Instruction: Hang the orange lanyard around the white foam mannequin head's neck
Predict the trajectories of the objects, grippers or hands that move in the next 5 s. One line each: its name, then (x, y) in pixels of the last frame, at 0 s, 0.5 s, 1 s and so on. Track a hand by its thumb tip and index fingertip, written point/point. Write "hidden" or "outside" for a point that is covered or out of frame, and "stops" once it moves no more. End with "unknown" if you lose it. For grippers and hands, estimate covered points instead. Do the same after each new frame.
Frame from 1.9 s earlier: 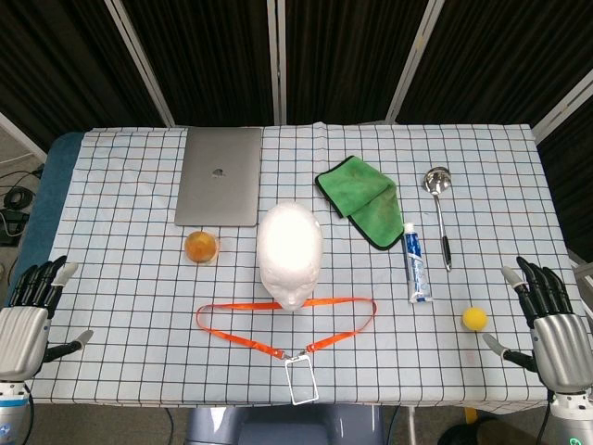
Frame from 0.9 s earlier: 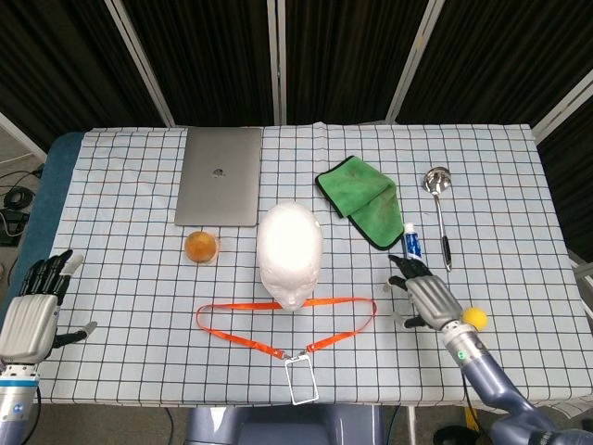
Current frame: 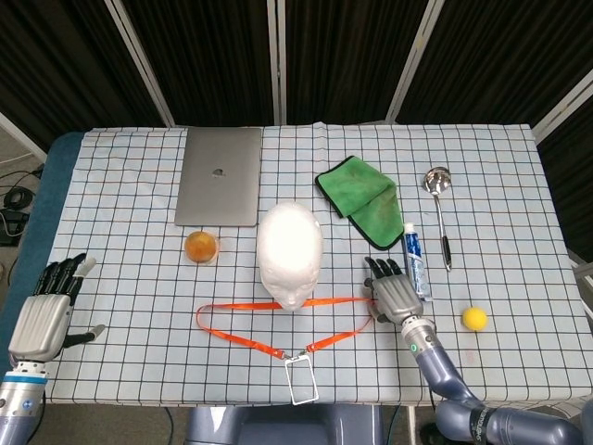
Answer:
orange lanyard with badge holder: (290, 343) (291, 343) (291, 343) (291, 343) (291, 343) (292, 343) (294, 344) (297, 348) (298, 349) (294, 339) (286, 313)
left robot hand: (104, 326)/(95, 261) (105, 327)/(96, 262) (121, 322)/(120, 266) (180, 311)/(186, 280) (209, 310)/(216, 295) (214, 311)/(218, 304) (218, 312)/(221, 307) (222, 314)/(225, 311) (223, 314)/(226, 310) (215, 299)/(218, 294) (205, 278)/(207, 272)
right robot hand: (371, 308)/(367, 296) (373, 307)/(369, 299) (374, 307)/(372, 301) (374, 308)/(372, 303) (376, 309)/(374, 303) (377, 309)/(375, 304) (376, 311)/(374, 307) (380, 317)/(378, 313) (380, 320)/(377, 316) (365, 314)/(362, 309) (356, 291)/(353, 286)

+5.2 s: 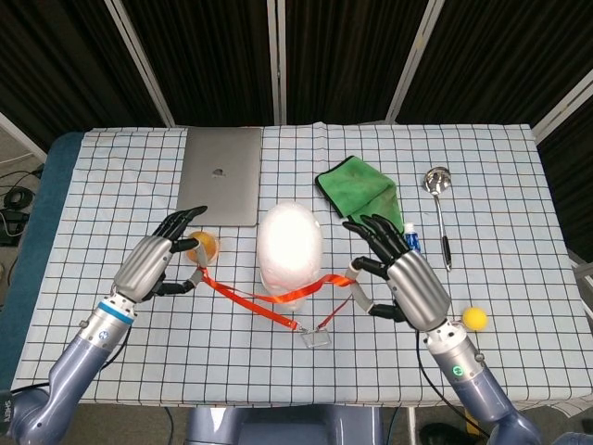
orange lanyard with badge holder: (284, 304) (280, 266) (281, 253) (282, 248) (288, 250) (287, 278) stops
left robot hand: (202, 271)/(204, 265) (204, 236)/(206, 230) (196, 226)/(197, 221) (193, 225)/(195, 220) (201, 240)/(191, 178) (196, 235)/(182, 170) (146, 257)/(134, 188) (104, 301)/(87, 234) stops
right robot hand: (353, 284)/(350, 278) (360, 236)/(359, 230) (366, 215)/(365, 209) (359, 202)/(360, 196) (354, 204)/(359, 165) (367, 214)/(383, 143) (430, 236)/(418, 197) (427, 320)/(397, 291) (362, 347)/(327, 322) (332, 352)/(301, 331) (324, 355)/(296, 338)

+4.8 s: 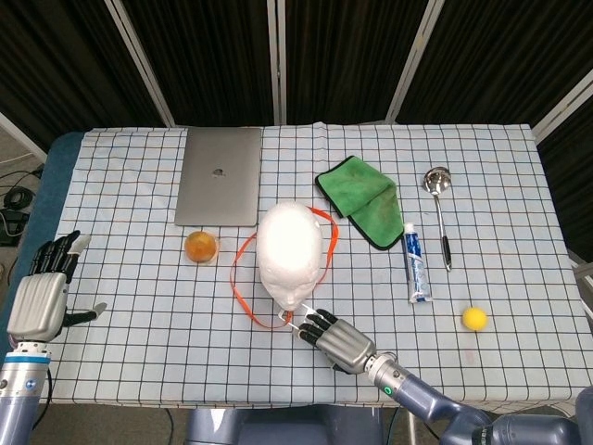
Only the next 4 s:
orange lanyard with badge holder: (287, 278) (287, 280) (291, 287) (293, 293) (294, 297) (294, 297) (297, 312) (298, 317) (298, 317)
right robot hand: (324, 353)/(296, 335) (322, 359)/(297, 343) (332, 382)/(308, 368) (329, 376)/(305, 365) (328, 367)/(302, 355) (334, 374)/(309, 365) (337, 393)/(311, 386) (341, 382)/(311, 371) (404, 347)/(374, 328)

